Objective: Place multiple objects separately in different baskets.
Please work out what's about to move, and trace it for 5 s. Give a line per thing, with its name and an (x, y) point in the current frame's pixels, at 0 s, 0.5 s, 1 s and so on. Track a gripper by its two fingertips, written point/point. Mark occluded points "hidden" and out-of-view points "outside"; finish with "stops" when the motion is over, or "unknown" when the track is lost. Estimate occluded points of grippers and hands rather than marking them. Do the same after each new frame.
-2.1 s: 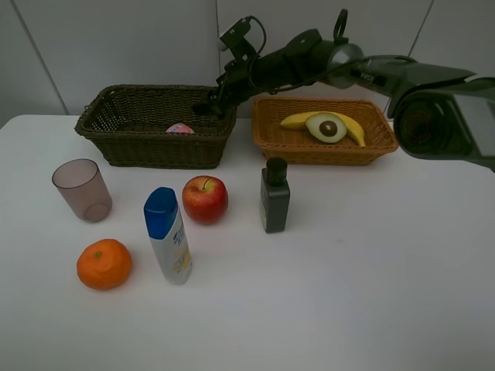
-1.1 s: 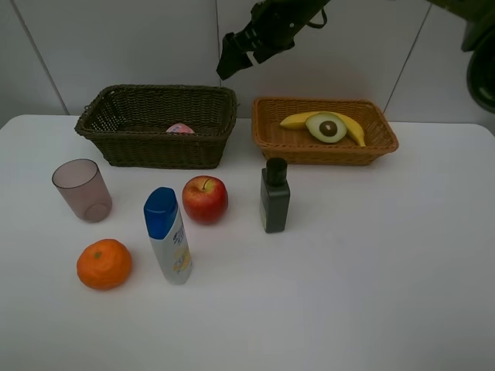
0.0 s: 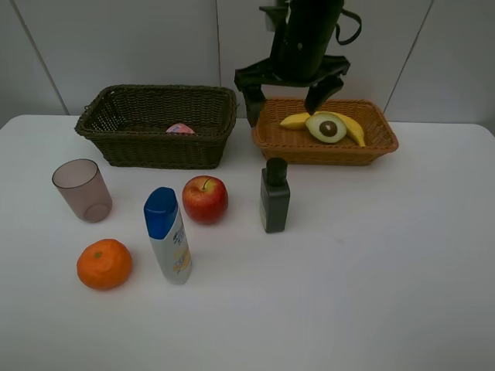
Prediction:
dark green bottle: (275, 196) (275, 196) (275, 196) (275, 196) (276, 197) (281, 193) (277, 155) (265, 93) (232, 45) (216, 52) (214, 88)
right gripper: (253, 127)/(310, 114) (260, 179)/(317, 162) (250, 197)/(306, 182) (250, 205)/(301, 192) (261, 206)/(293, 196) (272, 201)/(293, 193) (268, 163)/(289, 154) (255, 101)/(277, 90) (219, 53)/(240, 44) (200, 58)/(218, 51) (199, 93)/(215, 86)

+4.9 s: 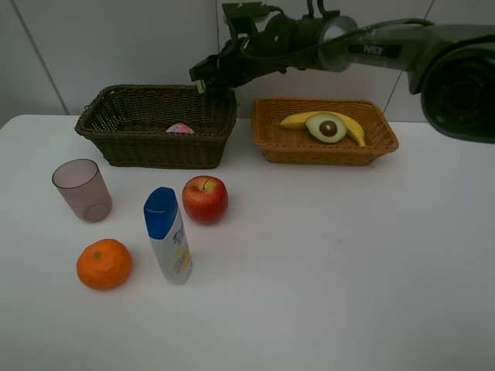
dark green bottle: (216, 81) (208, 107) (204, 119) stops
right gripper: (201, 87)/(217, 80) (193, 110)/(210, 103) (190, 115)/(210, 106) (187, 113)/(209, 105) (190, 112)/(219, 102) (199, 111)/(238, 98) (208, 111)/(257, 94) (224, 119)/(275, 97) (234, 133)/(283, 105) (217, 154)/(262, 125) (198, 176)/(236, 145)

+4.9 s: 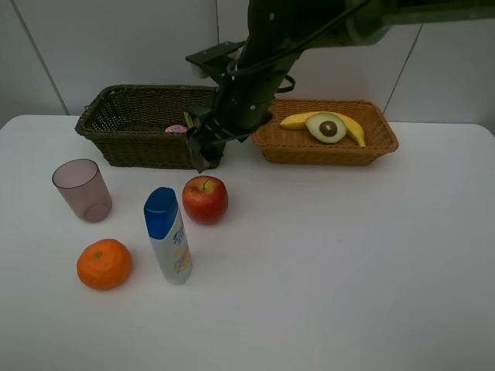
red apple: (205, 199) (205, 199) (205, 200) (206, 200) (206, 200) (206, 200) (206, 199) (218, 194) (234, 187) (251, 180) (268, 150)
right gripper: (200, 172)/(239, 141) (192, 188)/(229, 157) (189, 200)/(225, 169) (187, 208)/(222, 177) (187, 208)/(222, 177) (188, 207)/(222, 178) (190, 205)/(220, 179) (202, 198)/(231, 175) (218, 190)/(248, 167) (235, 182)/(265, 159) (252, 149)/(283, 130)

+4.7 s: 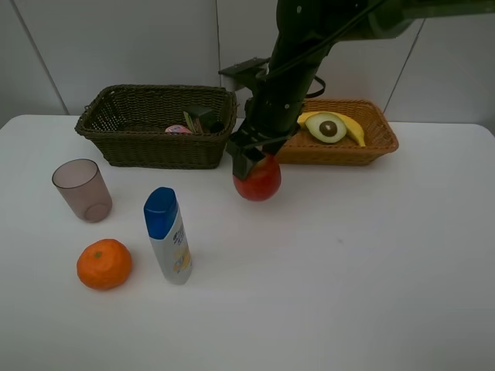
red apple: (257, 177) (275, 134) (293, 92) (293, 103) (294, 112) (290, 114) (283, 115) (278, 116) stops
right gripper: (241, 179)/(271, 156) (259, 133)/(289, 116) (278, 88)/(307, 76) (279, 99)/(306, 87) (280, 109)/(307, 96) (280, 109)/(311, 96) (278, 107)/(314, 95) (278, 104)/(320, 92) (312, 78)/(362, 66) (370, 115)/(431, 97) (439, 207)/(493, 183)

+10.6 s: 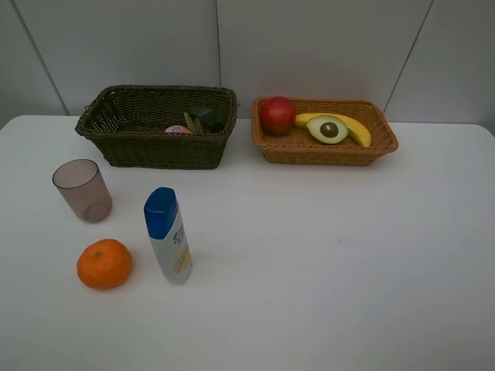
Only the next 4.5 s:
translucent pink cup: (83, 190) (83, 190) (83, 190) (83, 190) (83, 190) (83, 191) (85, 192) (89, 192) (84, 147) (80, 101)
left gripper: outside outside (11, 165)/(0, 153) (49, 183)/(35, 170) (87, 201)/(70, 187) (117, 214)/(100, 203) (115, 206)/(107, 212) (111, 203)/(103, 206) (109, 156)/(101, 160) (107, 108)/(99, 115)

